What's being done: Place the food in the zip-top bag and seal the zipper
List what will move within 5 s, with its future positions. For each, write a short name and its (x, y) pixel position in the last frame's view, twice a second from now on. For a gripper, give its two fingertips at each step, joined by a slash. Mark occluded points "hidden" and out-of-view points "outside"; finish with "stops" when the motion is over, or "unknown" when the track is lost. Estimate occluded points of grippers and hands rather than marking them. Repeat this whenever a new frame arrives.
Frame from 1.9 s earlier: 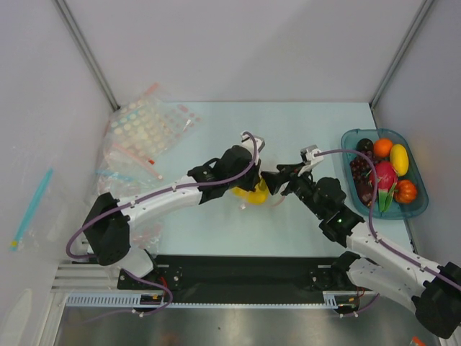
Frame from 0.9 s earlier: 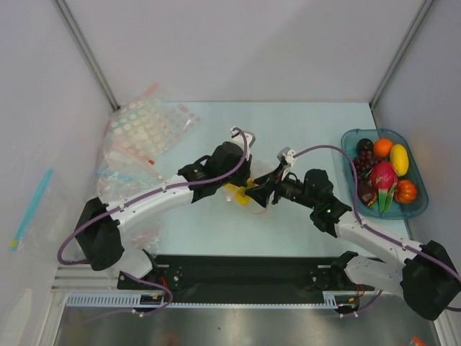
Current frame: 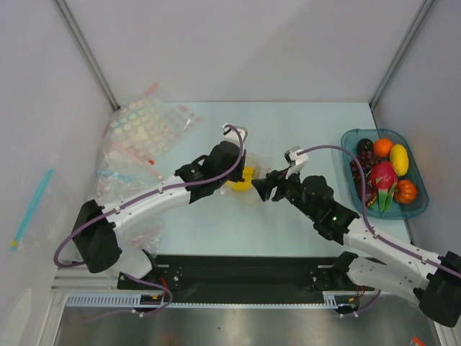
clear zip-top bag with pink zipper: (246, 179) (239, 173) (239, 178) (239, 183) (239, 188) stops
yellow banana bunch: (239, 177) (233, 172) (230, 182) (227, 193) (225, 201) (224, 203) stops
robot's left gripper: (242, 167)/(242, 167) (232, 161)/(232, 161) (222, 158)/(222, 158) (233, 157)/(233, 157) (240, 162)/(240, 162) (239, 170)/(239, 170) (236, 170)/(236, 170) (235, 170)/(235, 170) (234, 170)/(234, 170) (236, 171)/(236, 171) (241, 171)/(241, 171)
robot's right gripper: (252, 180)/(266, 174) (249, 186)/(263, 185) (258, 165)/(258, 165) (265, 155)/(268, 155) (275, 155)/(293, 156) (338, 148)/(360, 164) (377, 174)/(388, 198) (371, 180)/(381, 204) (364, 180)/(372, 200) (370, 172)/(375, 183) (353, 158)/(368, 176)

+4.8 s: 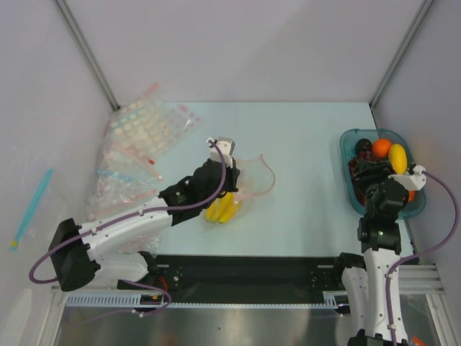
dark red apple: (364, 194) (364, 194) (364, 193) (364, 191) (360, 175) (326, 161) (271, 172) (261, 175) (261, 174) (260, 175) (255, 179)
robot's left gripper: (239, 171)/(239, 171) (242, 172)/(242, 172) (242, 173)/(242, 173) (242, 173)/(242, 173) (242, 173)/(242, 173) (244, 173)/(244, 173) (249, 177)/(249, 177) (250, 179)/(250, 179) (247, 176)/(247, 176) (245, 174)/(245, 174) (242, 172)/(242, 172)
robot's right gripper: (362, 160)/(369, 170) (359, 168)/(373, 190) (358, 179)/(370, 201) (361, 183)/(369, 200) (369, 168)/(378, 187) (318, 152)/(332, 156) (261, 183)/(274, 171) (256, 181)/(269, 169) (256, 181)/(272, 166) (253, 184)/(269, 168) (258, 177)/(275, 164)

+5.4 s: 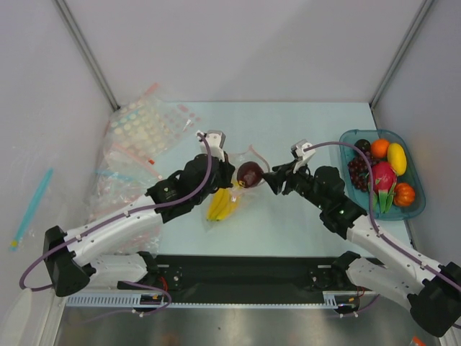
clear zip-top bag with pink zipper: (235, 187) (236, 187) (255, 186) (225, 190) (237, 196) stops
yellow banana bunch: (224, 201) (224, 200) (254, 195) (214, 201) (218, 210) stops
dark red apple: (249, 174) (247, 179) (247, 193) (213, 196) (222, 202) (221, 201) stops
robot's left gripper: (233, 167)/(233, 167) (236, 171)/(236, 171) (240, 172)/(240, 172) (224, 164)/(224, 164) (244, 177)/(244, 177) (248, 176)/(248, 176) stops
robot's right gripper: (263, 174)/(272, 168) (268, 171)/(268, 171) (279, 167)/(279, 167) (261, 168)/(262, 168) (276, 162)/(293, 158) (343, 161)/(361, 180) (374, 181)/(386, 205) (365, 185)/(378, 206) (365, 197)/(365, 197) (361, 186)/(361, 186) (374, 182)/(387, 204)

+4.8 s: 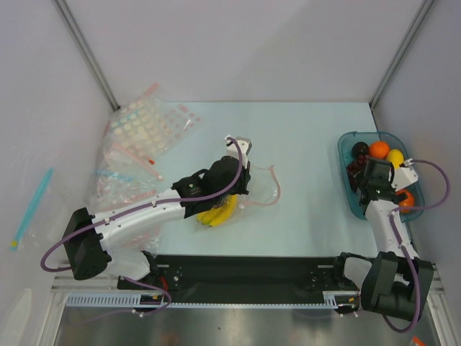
pink dragon fruit: hidden (379, 185) (379, 185) (379, 182) (378, 180) (380, 180) (382, 180) (381, 179) (384, 169) (388, 155) (380, 136)
yellow mango: (395, 164) (395, 165) (395, 165) (397, 159) hidden hidden (399, 156) (401, 155) (394, 126) (380, 112) (370, 108)
teal plastic tray: (381, 177) (381, 177) (381, 177) (383, 174) (383, 173) (383, 173) (383, 173) (383, 173) (382, 168) stops
round orange: (379, 150) (379, 150) (379, 150) (378, 148) (378, 147) (378, 147) (378, 147) (378, 147) (376, 142) (375, 141) hidden
dark round avocado: (360, 150) (360, 150) (360, 150) (360, 147) (359, 146) (359, 146) (359, 146) (359, 146) (357, 143) stops
purple grape bunch: (359, 172) (359, 172) (359, 172) (360, 169) (361, 167) (361, 167) (361, 167) (361, 168) (360, 163) stops
robot's right gripper: (366, 179)/(381, 200) (379, 182)/(391, 205) (377, 176)/(390, 198) (377, 170)/(391, 187) (380, 170)/(381, 171) (369, 163)/(384, 172) (369, 176)/(392, 187) (368, 181)/(391, 193) (379, 174)/(381, 175) (378, 170)/(384, 173) (372, 147)/(379, 150)

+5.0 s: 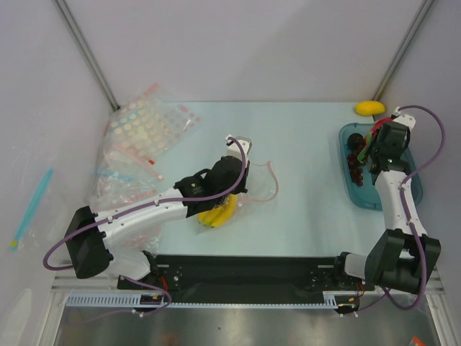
clear zip-top bag with pink zipper: (237, 194) (236, 192) (233, 192) (231, 191) (228, 191) (226, 192) (225, 192) (231, 193) (237, 183) (249, 176) (247, 181)
yellow banana bunch: (217, 209) (217, 208) (215, 206) (216, 206) (213, 205) (210, 205) hidden hidden (225, 169) (231, 164) (228, 172)
dark red apple: (220, 199) (217, 197) (216, 195) (216, 195) (215, 193) hidden hidden hidden (243, 164) (254, 160) (251, 162)
pink dragon fruit: (380, 136) (313, 154) (275, 165) (264, 173) (252, 185) (253, 186) (250, 196) (251, 200) (251, 191) (258, 185) (256, 187)
robot's left gripper: (246, 174)/(246, 174) (245, 172)/(245, 172) (239, 168)/(239, 168) (238, 169)/(238, 169) (233, 167)/(233, 167) (238, 174)/(238, 174) (242, 176)/(242, 176) (248, 186)/(248, 186) (260, 194)/(260, 194) stops
robot's right gripper: (375, 148)/(382, 151) (311, 151)/(318, 150) (279, 182)/(284, 179) (283, 182)/(288, 178) (262, 200)/(265, 196) (261, 203)/(265, 200) (259, 209)/(262, 206) (258, 210)/(261, 208) (262, 199)/(264, 200) (264, 195)/(266, 194) (258, 197)/(261, 196)

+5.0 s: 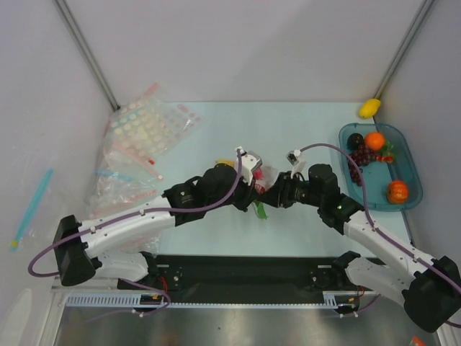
clear zip-top bag with pink zipper: (247, 181) (237, 193) (229, 185) (217, 186) (218, 185) (220, 186) (221, 185) (218, 186) (217, 188) (221, 187) (224, 188)
yellow banana bunch: (228, 172) (225, 189) (226, 183) (210, 191) (211, 187) (211, 188) (206, 191) (198, 195) (195, 197) (198, 197) (201, 195)
pink dragon fruit: (256, 187) (251, 200) (236, 191) (232, 190) (231, 192) (231, 191) (229, 191) (221, 193) (219, 196) (221, 196) (223, 197)
robot's left gripper: (259, 195)/(259, 195) (251, 183)/(251, 183) (234, 172)/(234, 172) (228, 168)/(228, 168) (229, 171)/(229, 171) (230, 172)/(230, 172) (233, 166)/(233, 166) (217, 157)/(217, 157) (233, 171)/(233, 171) (235, 168)/(235, 168) (241, 173)/(241, 173)
robot's right gripper: (258, 197)/(262, 196) (259, 185)/(269, 180) (270, 176)/(277, 175) (250, 189)/(256, 187) (243, 197)/(247, 195) (246, 193)/(246, 193) (258, 172)/(258, 172) (263, 165)/(263, 165) (289, 162)/(303, 163) (367, 153)/(388, 175) (385, 177)/(399, 200)

